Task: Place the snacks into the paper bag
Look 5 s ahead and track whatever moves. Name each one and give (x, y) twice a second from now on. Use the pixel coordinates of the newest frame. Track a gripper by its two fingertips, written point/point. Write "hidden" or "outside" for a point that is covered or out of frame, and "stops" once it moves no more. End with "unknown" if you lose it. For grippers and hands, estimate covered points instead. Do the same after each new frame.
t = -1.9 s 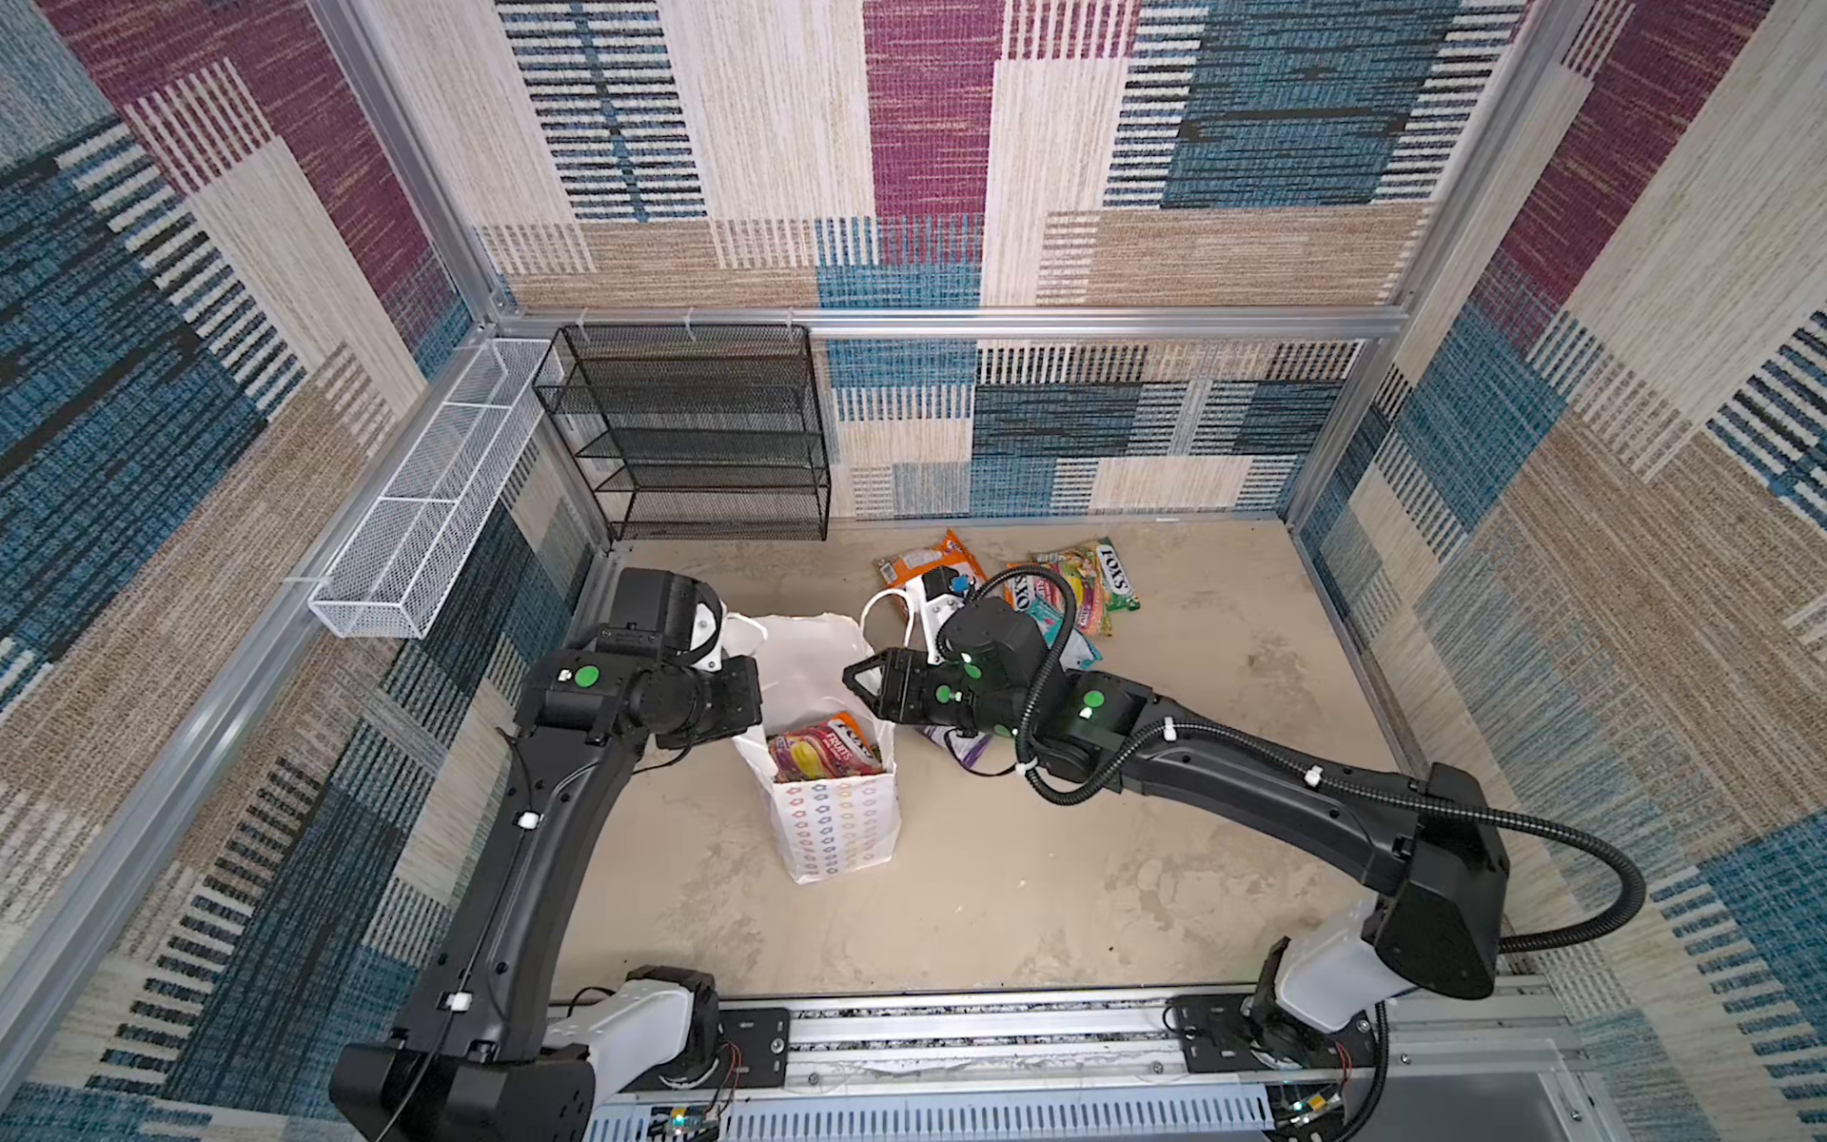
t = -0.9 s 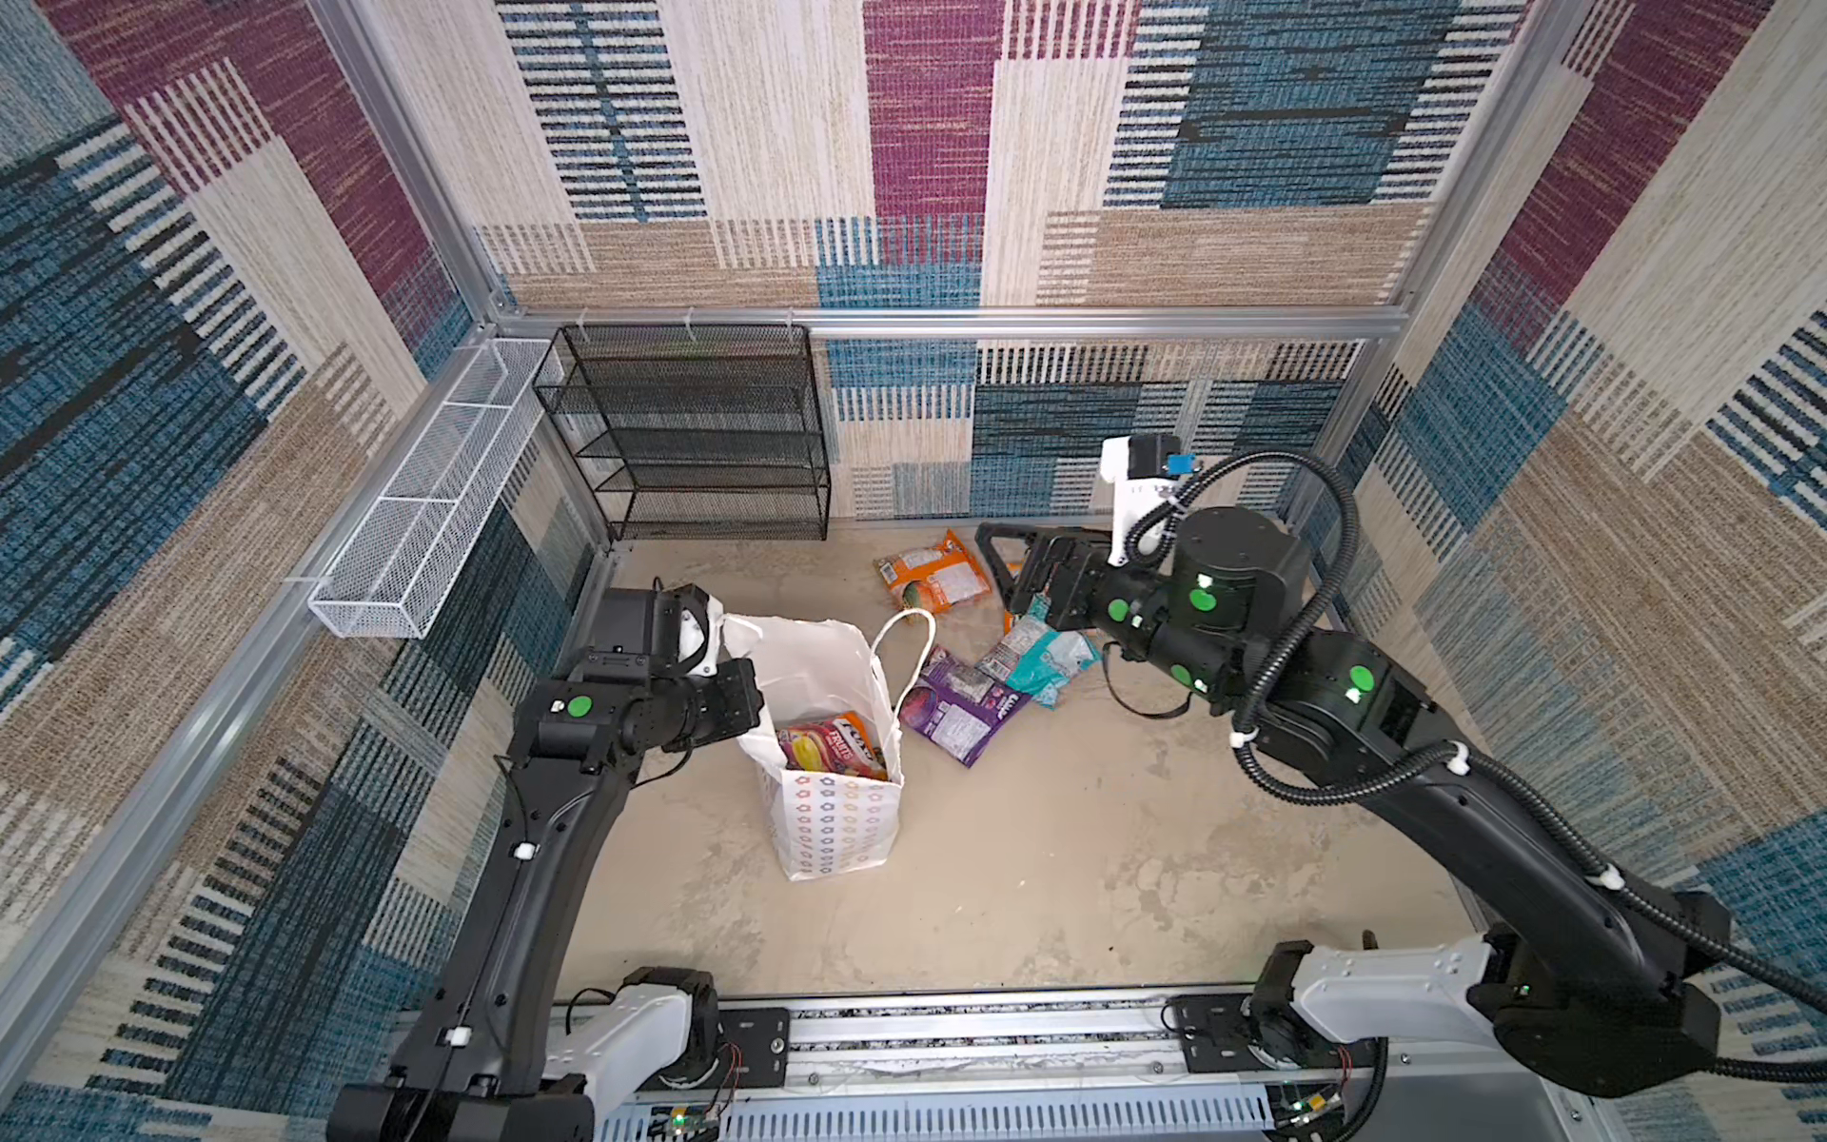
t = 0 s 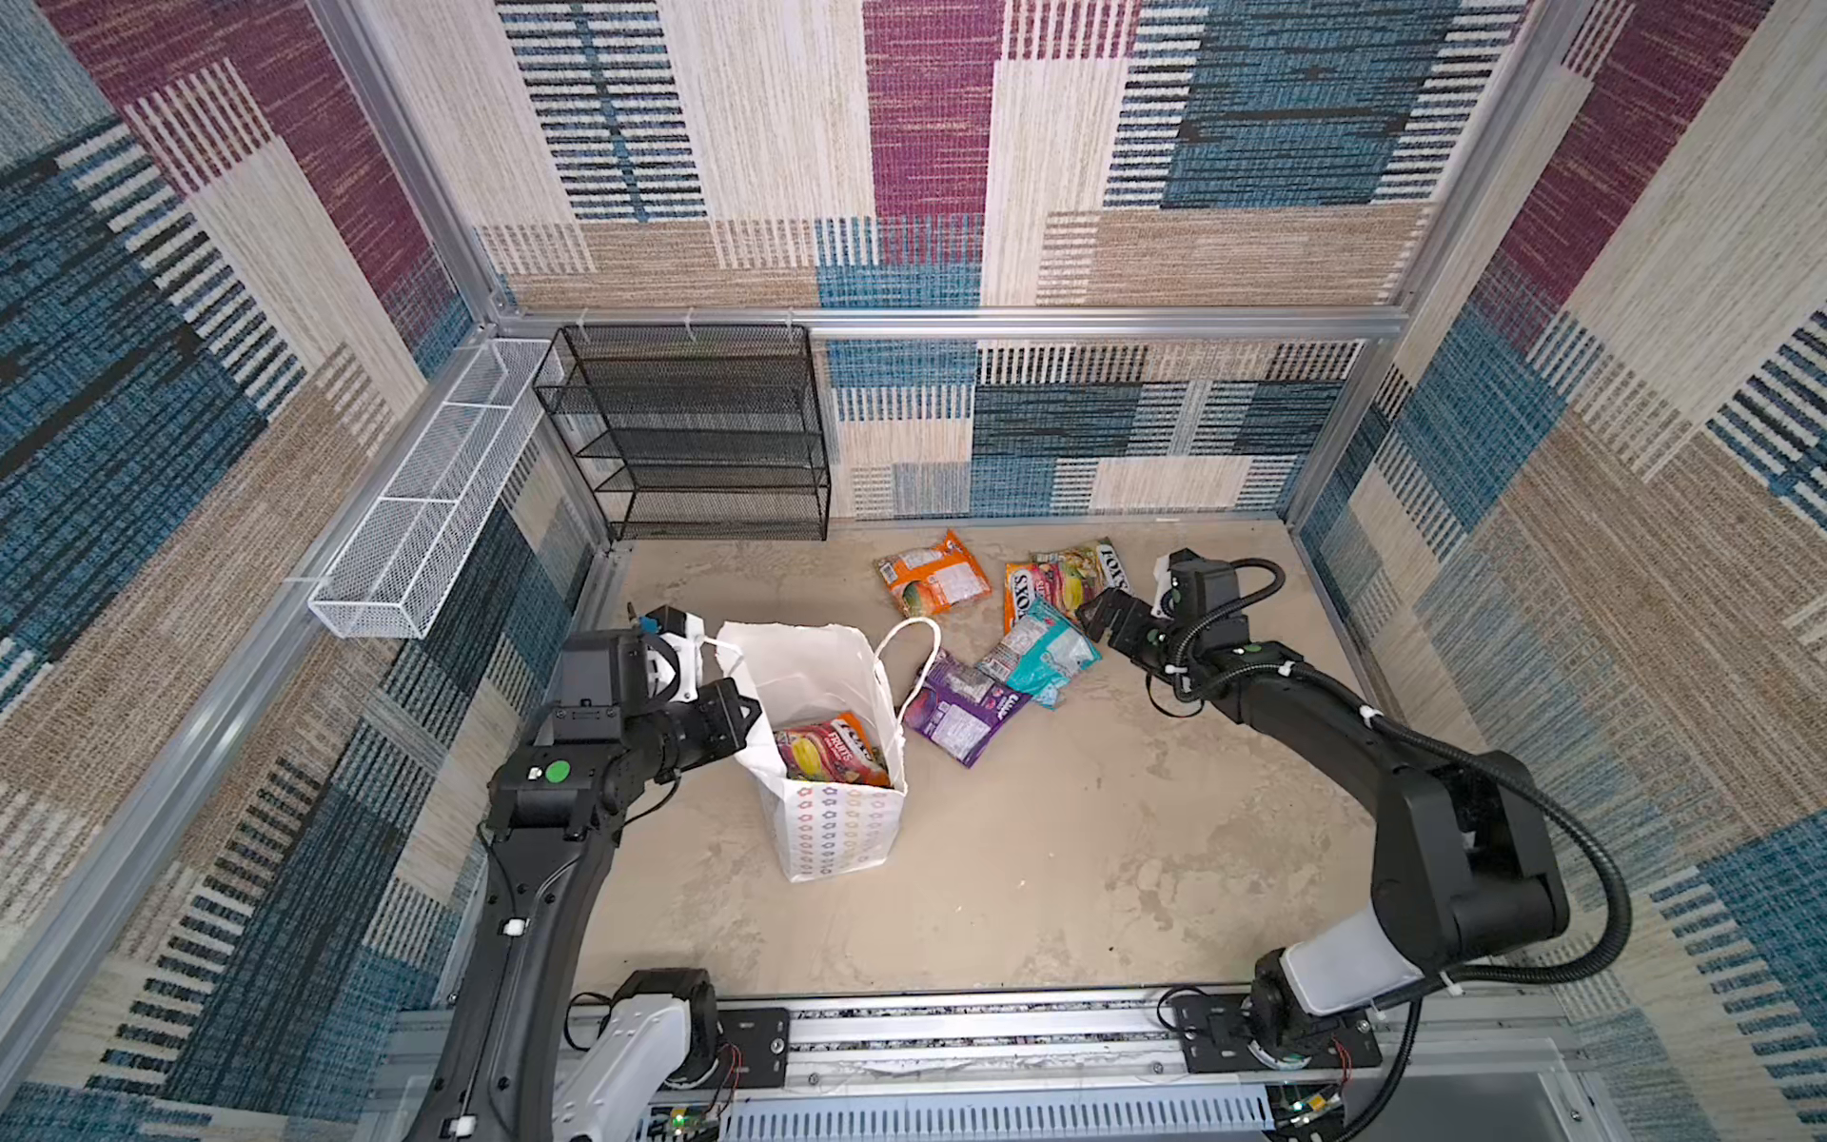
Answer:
teal snack packet: (1039, 654) (1036, 654) (1033, 645) (1048, 622) (1069, 557) (914, 517) (794, 613) (801, 662) (812, 686) (834, 702) (832, 701)
robot's right gripper: (1080, 610)/(1131, 642) (1056, 626)/(1102, 651) (1057, 645)/(1073, 653) (1083, 619)/(1084, 620) (1093, 536)/(1095, 536) (910, 472)/(913, 471) (794, 616)/(797, 615) (779, 638)/(782, 637) (766, 663)/(797, 644) (865, 560)/(951, 532) (914, 638)/(955, 624)

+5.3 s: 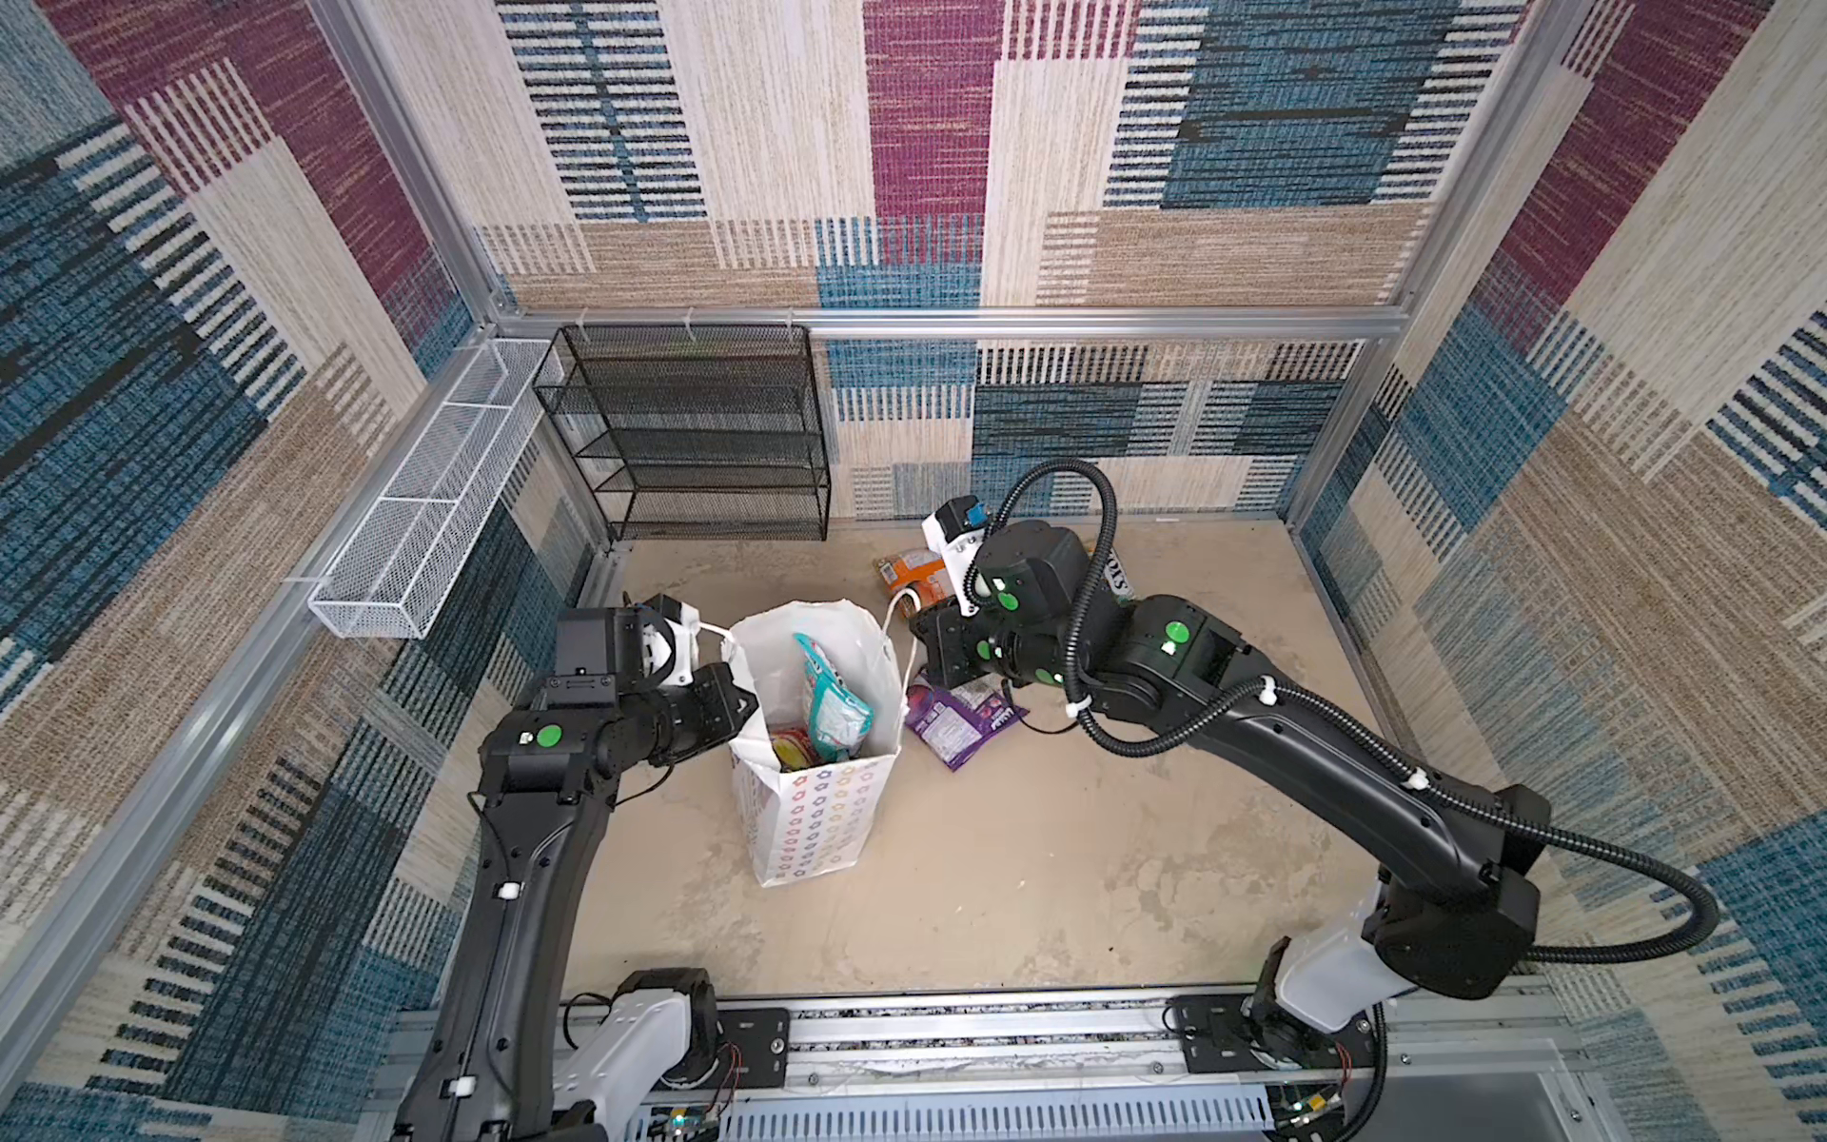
white dotted paper bag: (816, 737) (843, 738) (861, 741) (857, 739) (857, 739) (858, 738) (834, 730) (815, 725) (821, 722) stops
red and yellow candy packet: (811, 754) (842, 748) (863, 750) (863, 753) (862, 752) (856, 747) (831, 733) (819, 730) stops
robot's left gripper: (753, 702)/(757, 701) (751, 679)/(782, 662) (710, 675)/(783, 648) (696, 773)/(769, 736) (760, 774)/(815, 742) (787, 743)/(792, 740) (755, 683)/(758, 682) (752, 671)/(755, 670) (753, 682)/(756, 681) stops
robot's right gripper: (911, 622)/(914, 621) (889, 596)/(892, 596) (898, 614)/(901, 614) (908, 608)/(911, 608) (907, 614)/(910, 614) (914, 619)/(916, 618) (885, 641)/(888, 640) (855, 639)/(858, 638) (847, 595)/(903, 580) (1046, 461)/(1106, 473) (1093, 562)/(1144, 592)

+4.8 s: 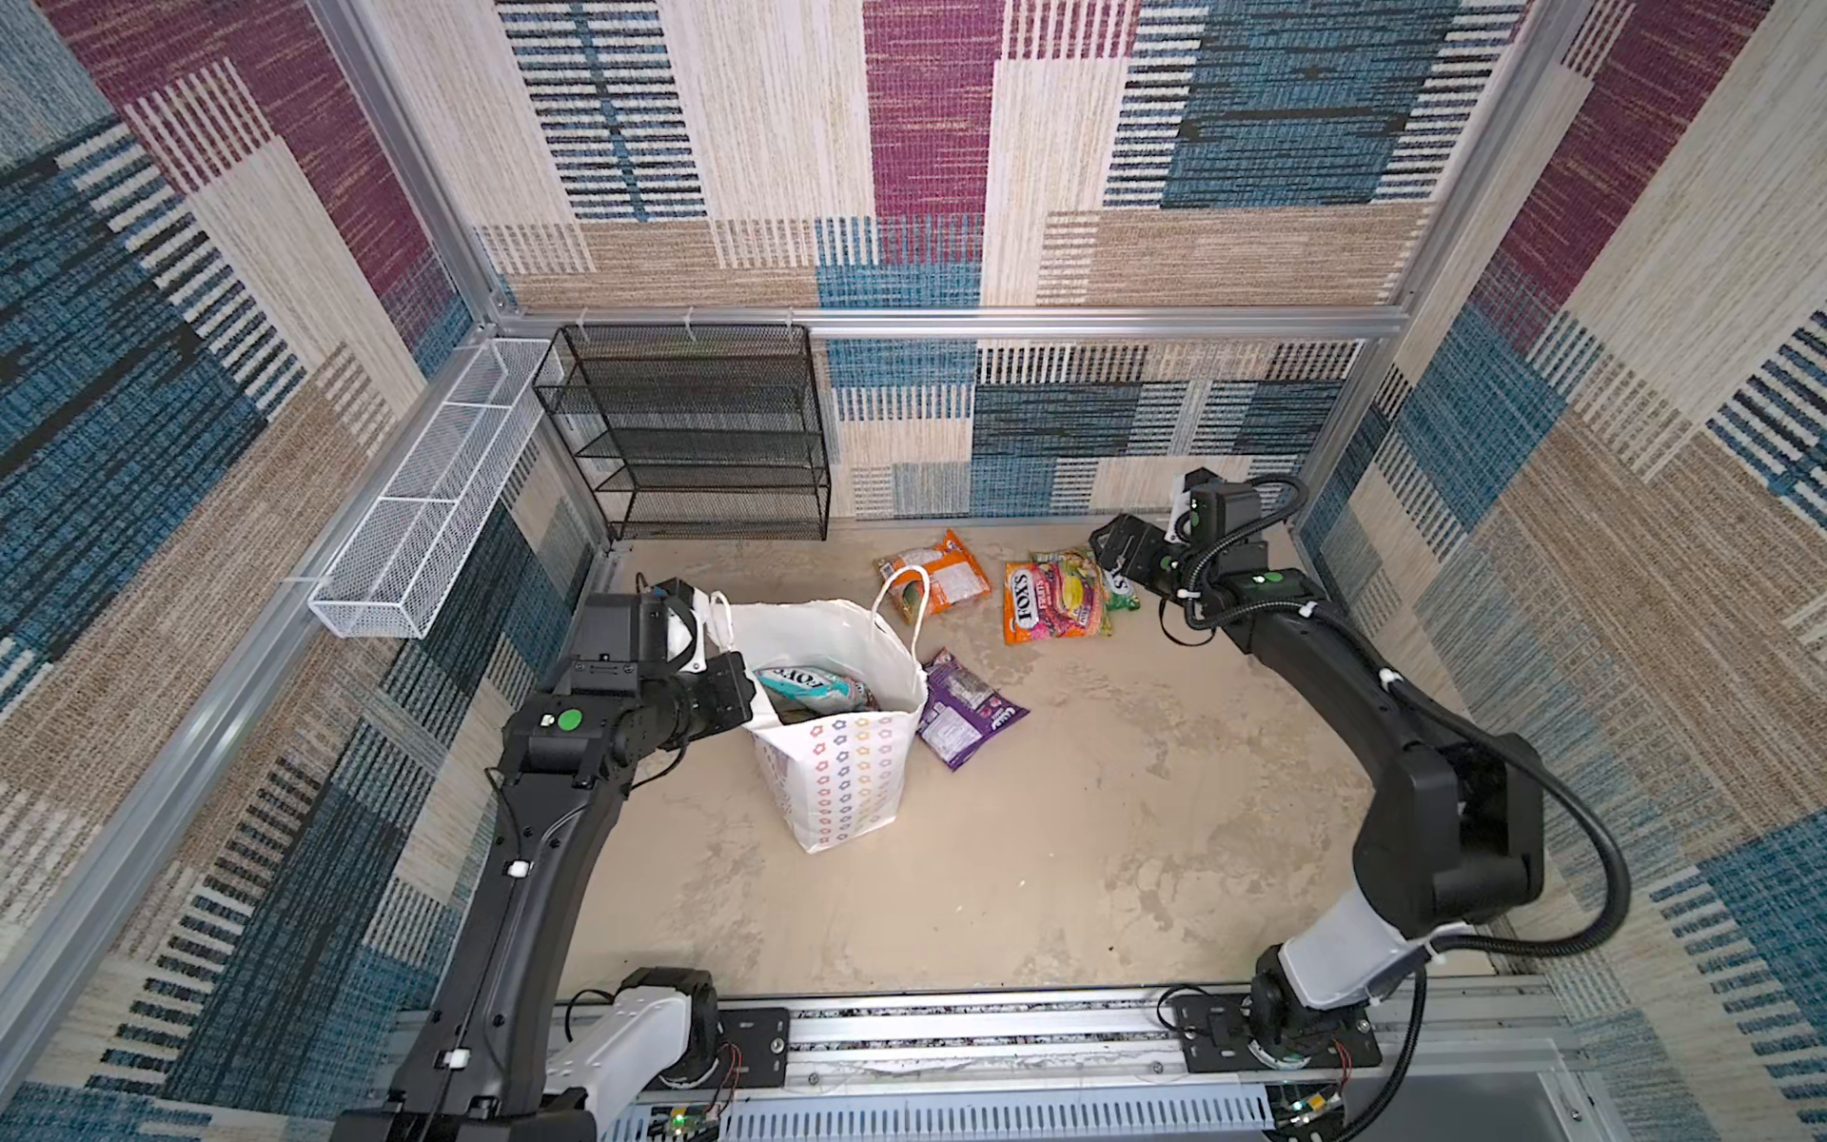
orange and pink candy packet: (1056, 597) (1055, 597) (1053, 597) (1049, 582) (1044, 568) (1000, 516) (869, 528) (832, 600) (811, 634) (808, 656) (801, 664)
robot's right gripper: (1095, 537)/(1149, 565) (1080, 573)/(1127, 600) (1064, 598)/(1094, 617) (1072, 625)/(1074, 627) (1072, 586)/(1075, 588) (1051, 509)/(1054, 509) (860, 565)/(865, 562) (836, 621)/(842, 617) (828, 642)/(833, 638) (831, 672)/(836, 667) (824, 687)/(829, 682)

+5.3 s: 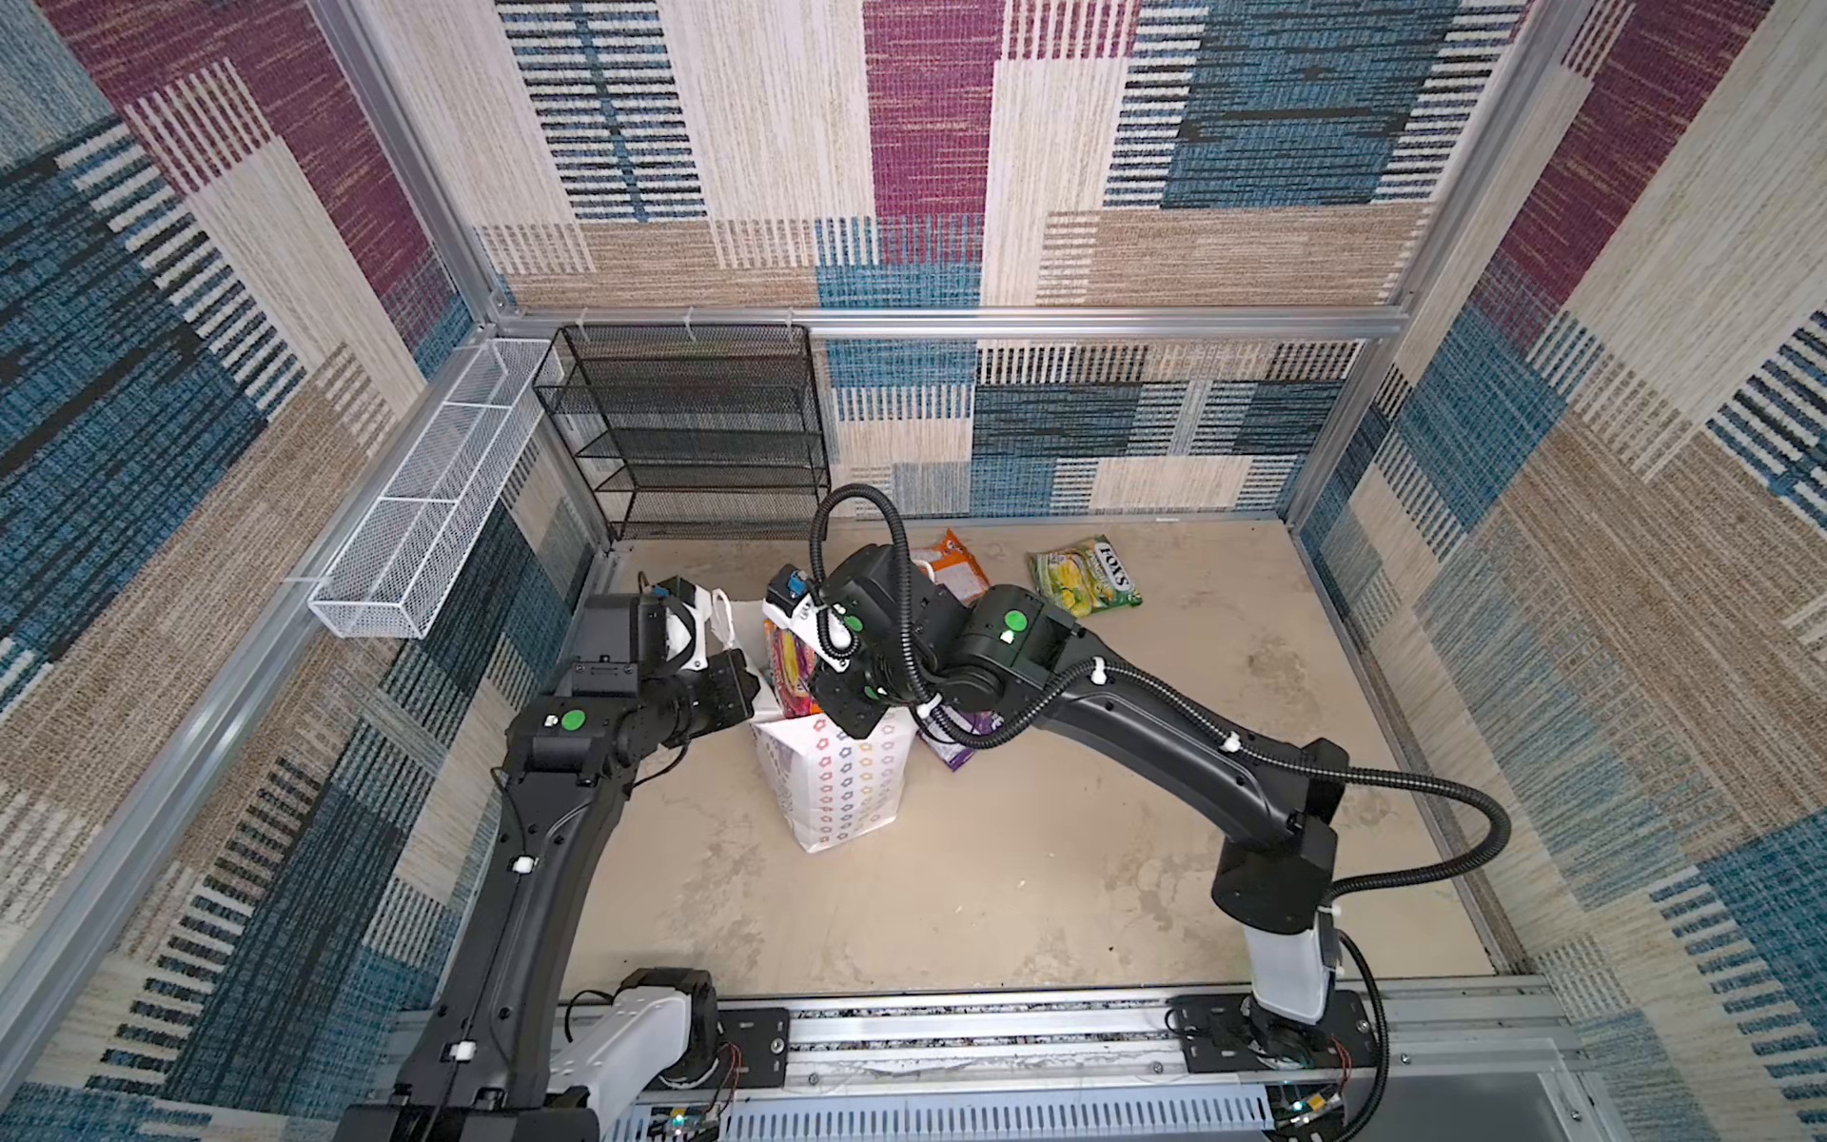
purple snack packet: (962, 708) (962, 708) (962, 708) (962, 708) (962, 708) (962, 708) (955, 710) (952, 712) (961, 709) (1014, 687) (1052, 627)
robot's right gripper: (814, 684)/(818, 678) (799, 643)/(842, 603) (1009, 535)/(1096, 521) (1072, 653)/(1129, 674) (1035, 694)/(1072, 719) (1010, 699)/(1045, 724) (987, 702)/(1020, 722) (987, 703)/(1010, 718) (992, 709)/(993, 710) (1014, 654)/(1015, 654) (1065, 580)/(1066, 580)

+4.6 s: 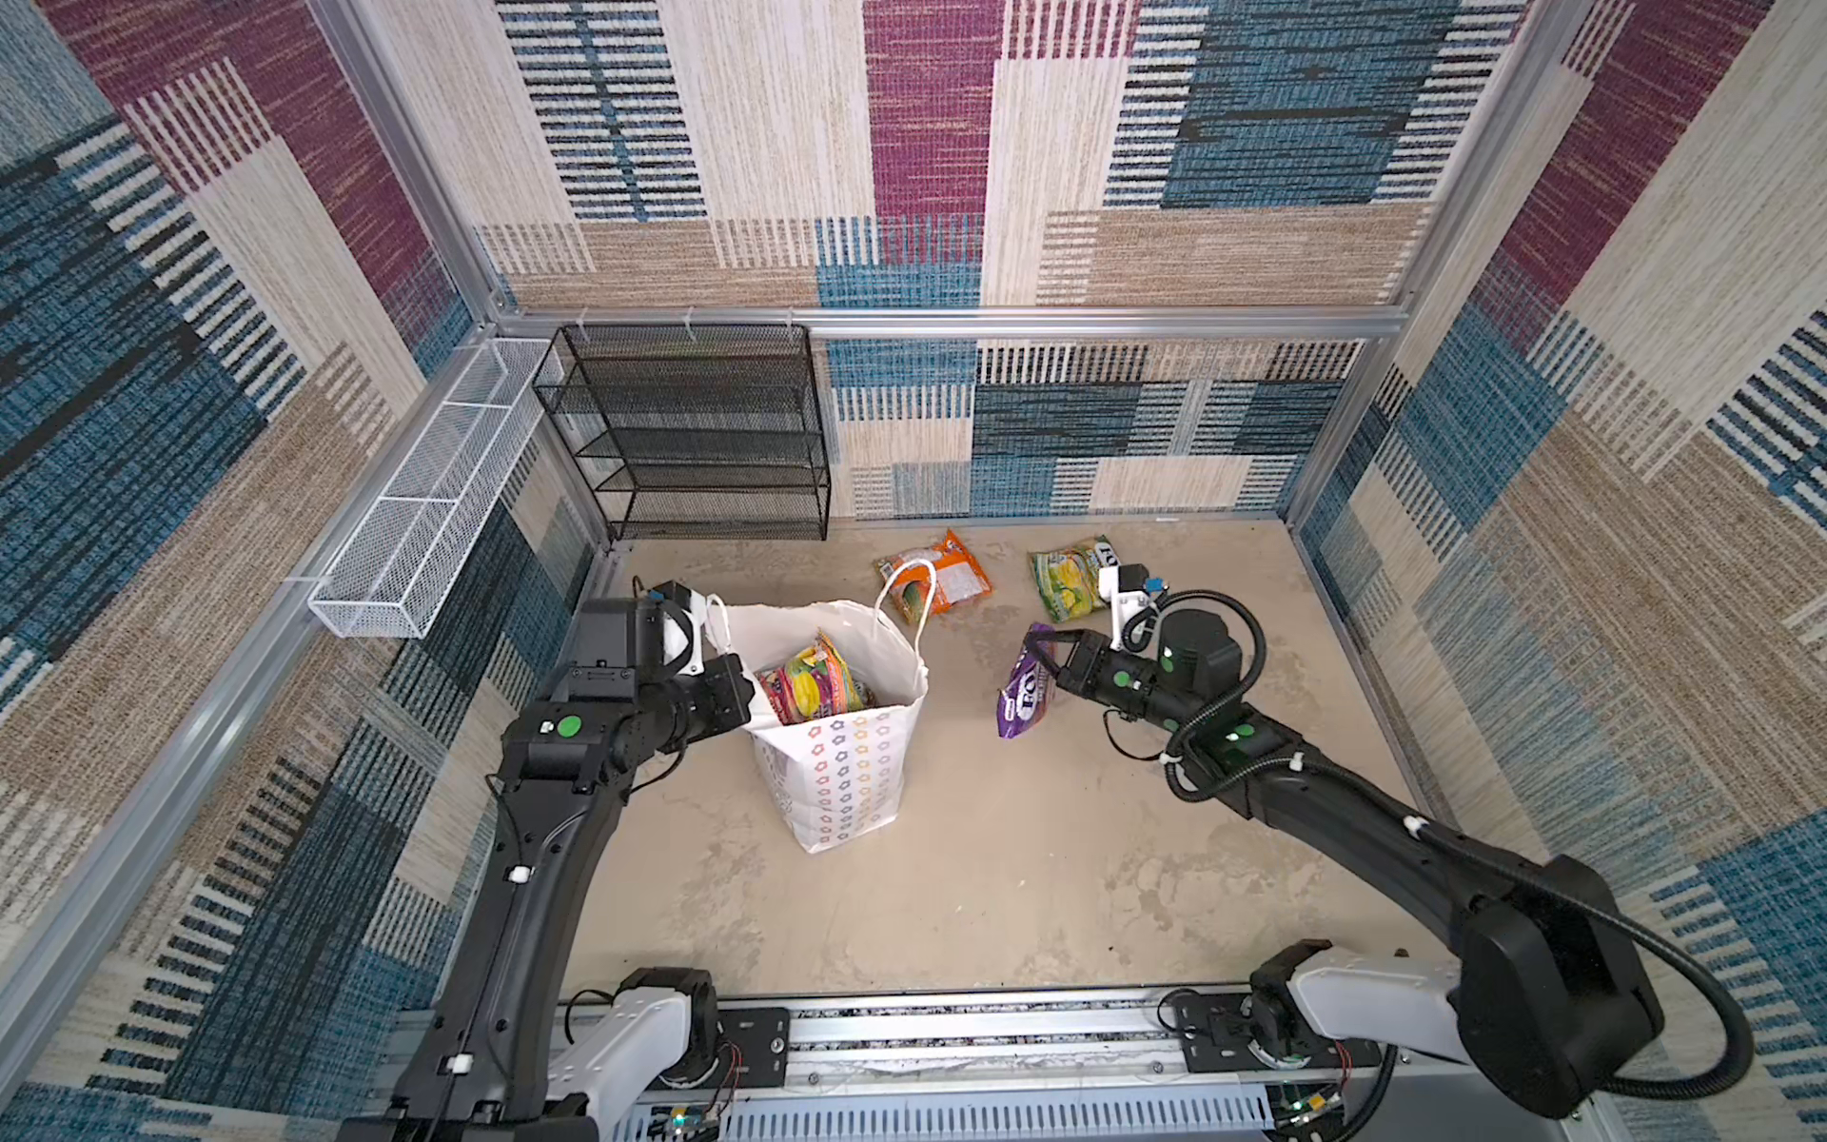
purple snack packet: (1025, 682) (1062, 614) (993, 571) (902, 578) (816, 617) (806, 645) (811, 660) (809, 668) (808, 671) (804, 682) (777, 694)
robot's left gripper: (748, 689)/(751, 687) (749, 689)/(751, 688) (749, 689)/(751, 688) (749, 689)/(752, 688) (749, 689)/(752, 688) (749, 690)/(751, 689) (748, 691)/(751, 690) (748, 691)/(751, 690) (748, 691)/(751, 690) (744, 691)/(754, 688) (697, 693)/(764, 673)
robot's right gripper: (1026, 638)/(1027, 638) (1072, 564)/(1073, 564) (1036, 492)/(1036, 492) (869, 499)/(871, 498) (802, 563)/(803, 562) (785, 595)/(786, 594) (789, 625)/(790, 624) (780, 622)/(782, 621) (786, 619)/(806, 606) (847, 527)/(911, 498) (875, 602)/(941, 578)

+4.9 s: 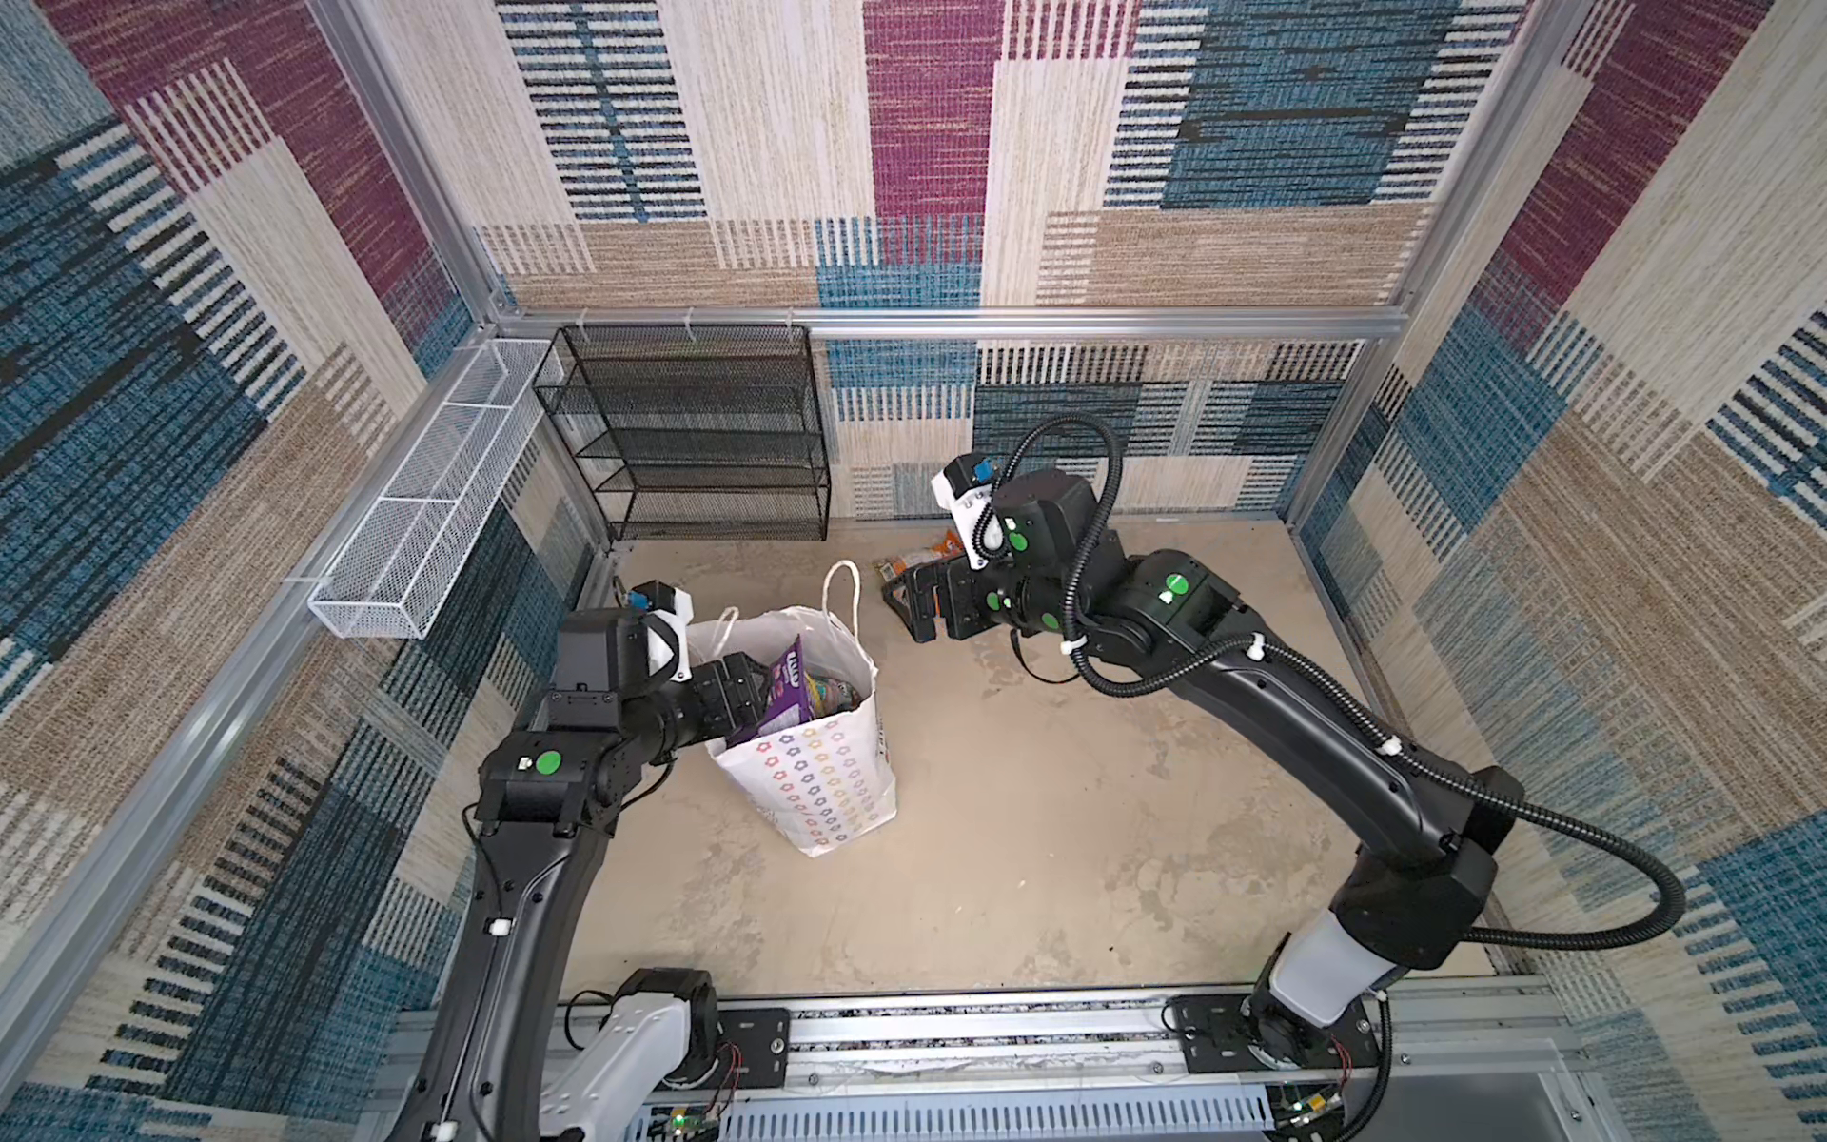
white dotted paper bag: (796, 722) (791, 722) (791, 722) (810, 726) (830, 730) (838, 713) stops
orange and pink candy packet: (808, 702) (805, 702) (805, 702) (822, 706) (839, 710) (849, 697) stops
purple snack packet: (779, 694) (768, 697) (762, 697) (793, 695) (825, 694) (826, 680) (816, 678) stops
robot's left gripper: (707, 692)/(770, 674) (664, 689)/(726, 668) (657, 677)/(687, 665) (695, 600)/(698, 599) (740, 598)/(743, 597) stops
robot's right gripper: (884, 593)/(957, 568) (857, 618)/(913, 589) (817, 594)/(841, 582) (837, 576)/(840, 575) (863, 583)/(865, 582) (864, 585)/(866, 585) (840, 584)/(900, 563) (889, 565)/(955, 546) (1060, 531)/(1116, 551) (1126, 555)/(1170, 592) (1107, 533)/(1148, 563)

